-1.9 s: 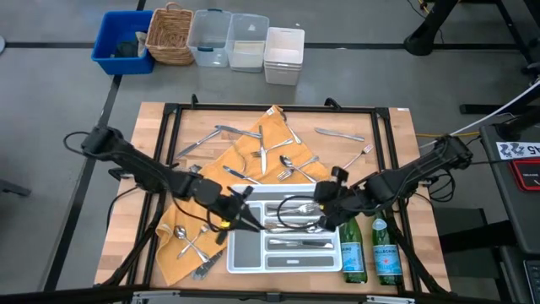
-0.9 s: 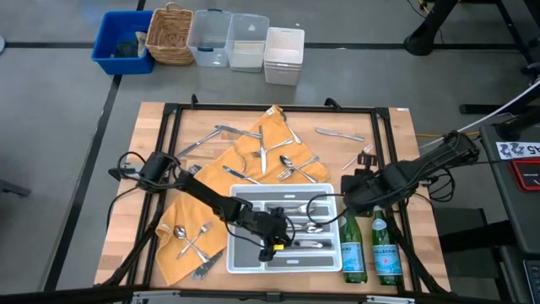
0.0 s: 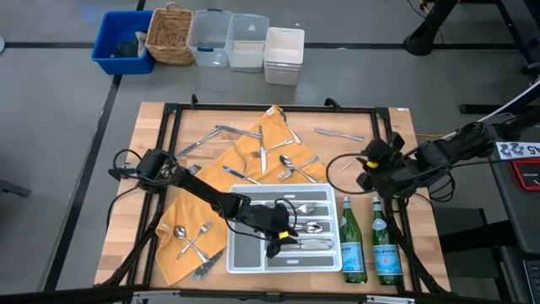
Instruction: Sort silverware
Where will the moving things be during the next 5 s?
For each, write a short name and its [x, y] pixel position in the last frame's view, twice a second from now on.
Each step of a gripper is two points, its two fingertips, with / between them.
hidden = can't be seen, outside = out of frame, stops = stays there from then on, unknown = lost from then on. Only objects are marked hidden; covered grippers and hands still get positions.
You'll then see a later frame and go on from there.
silver fork: [358, 156] [358, 156] [358, 156] [358, 156] [358, 156] [358, 156] [358, 156] [358, 156] [356, 155] [352, 150] [329, 167]
robot's left gripper: [299, 236]/[298, 241] [296, 213]/[296, 217] [273, 176]/[273, 178] [259, 139]/[259, 141] [252, 138]/[253, 139] [252, 140]/[253, 141] [253, 140]/[253, 141] [253, 140]/[253, 141] [253, 140]/[253, 141] [253, 140]/[253, 141] [244, 146]/[245, 147]
robot's right gripper: [357, 158]/[361, 153] [360, 152]/[364, 146] [354, 152]/[355, 146] [356, 155]/[357, 149] [356, 159]/[356, 154] [356, 157]/[355, 151] [358, 159]/[356, 154] [361, 160]/[360, 155] [361, 159]/[361, 158] [356, 157]/[356, 156] [327, 159]/[327, 159]

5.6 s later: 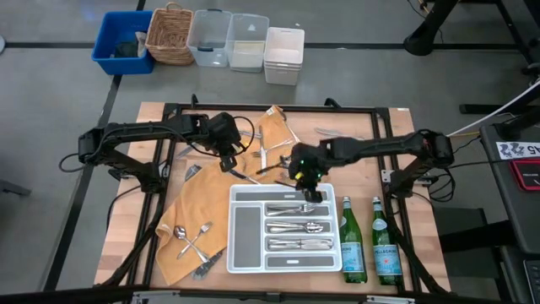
silver fork: [301, 187] [298, 196] [296, 205] [295, 209] stops
robot's left gripper: [236, 151]/[236, 152] [236, 152]/[236, 152] [236, 151]/[236, 152] [236, 149]/[236, 150] [237, 148]/[237, 149] [238, 152]/[237, 155] [245, 147]/[243, 154] stops
robot's right gripper: [296, 190]/[296, 189] [296, 201]/[296, 201] [296, 210]/[296, 208] [295, 212]/[295, 207] [299, 203]/[299, 197] [310, 193]/[310, 187] [311, 190]/[310, 183] [310, 180]/[310, 174] stops

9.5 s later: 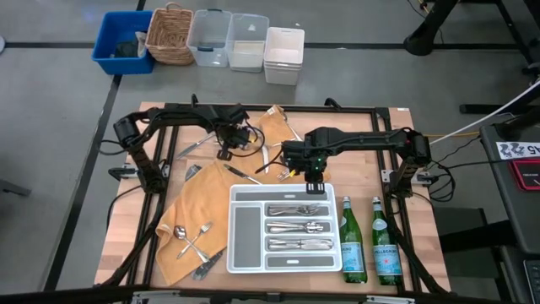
silver fork: [244, 143] [252, 149] [266, 169] [283, 192] [285, 199] [295, 209] stops
robot's left gripper: [238, 146]/[238, 146] [247, 156]/[247, 156] [280, 174]/[280, 174] [292, 195]/[292, 195] [291, 202]/[291, 203] [291, 201]/[291, 205] [282, 193]/[282, 196] [260, 178]/[261, 181] [255, 173]/[256, 175] stops
robot's right gripper: [311, 179]/[311, 174] [319, 165]/[319, 159] [329, 136]/[330, 130] [325, 131]/[326, 126] [321, 132]/[322, 128] [317, 136]/[319, 131] [300, 130]/[299, 125] [290, 145]/[288, 140] [283, 154]/[280, 150] [283, 157]/[280, 153] [283, 160]/[280, 156]

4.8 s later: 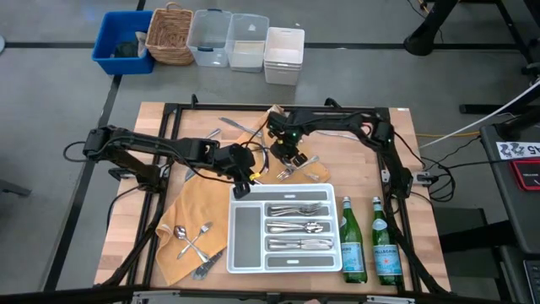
silver spoon: [298, 168] [300, 168] [299, 168] [299, 168] [299, 168] [299, 168] [299, 168] [300, 168] [303, 167] [289, 160] [285, 155]
robot's left gripper: [254, 173]/[255, 176] [254, 173]/[255, 176] [254, 173]/[255, 176] [254, 173]/[255, 176] [254, 173]/[255, 176] [254, 173]/[255, 176] [254, 173]/[255, 176] [254, 173]/[255, 176] [256, 173]/[257, 175] [256, 155]/[258, 157] [253, 142]/[255, 143]
robot's right gripper: [283, 160]/[280, 156] [286, 159]/[283, 155] [288, 156]/[285, 152] [285, 155]/[282, 151] [287, 158]/[284, 154] [287, 158]/[284, 154] [288, 158]/[285, 154] [287, 157]/[287, 156] [289, 155]/[289, 154] [278, 141]/[278, 141] [278, 133]/[278, 133]

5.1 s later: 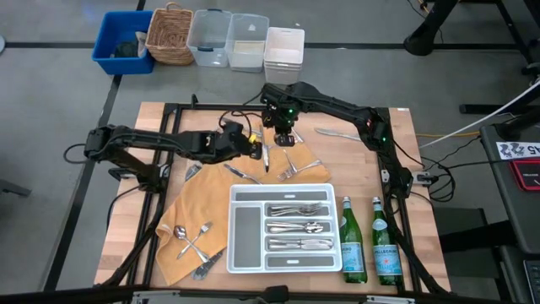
silver spoon: [285, 155] [285, 155] [285, 155] [285, 155] [285, 155] [286, 154] [289, 153] [293, 155] [306, 151] [332, 135] hidden
silver fork: [299, 170] [299, 170] [299, 170] [299, 170] [299, 170] [298, 168] [294, 160] [291, 154] [292, 164] [293, 191] [292, 213]
robot's left gripper: [252, 140]/[254, 140] [259, 143]/[261, 144] [261, 165]/[261, 165] [270, 153]/[272, 154] [281, 151]/[286, 152] [283, 144]/[287, 145] [285, 145]/[286, 145] [291, 141]/[291, 141] [300, 158]/[300, 158] [298, 204]/[298, 204] [291, 216]/[291, 217]
robot's right gripper: [278, 133]/[278, 133] [278, 133]/[278, 133] [278, 133]/[278, 133] [278, 133]/[278, 133] [278, 133]/[278, 133] [278, 134]/[278, 134] [279, 133]/[279, 133] [287, 129]/[287, 128] [306, 121]/[306, 120] [327, 118]/[327, 118] [337, 118]/[337, 117]

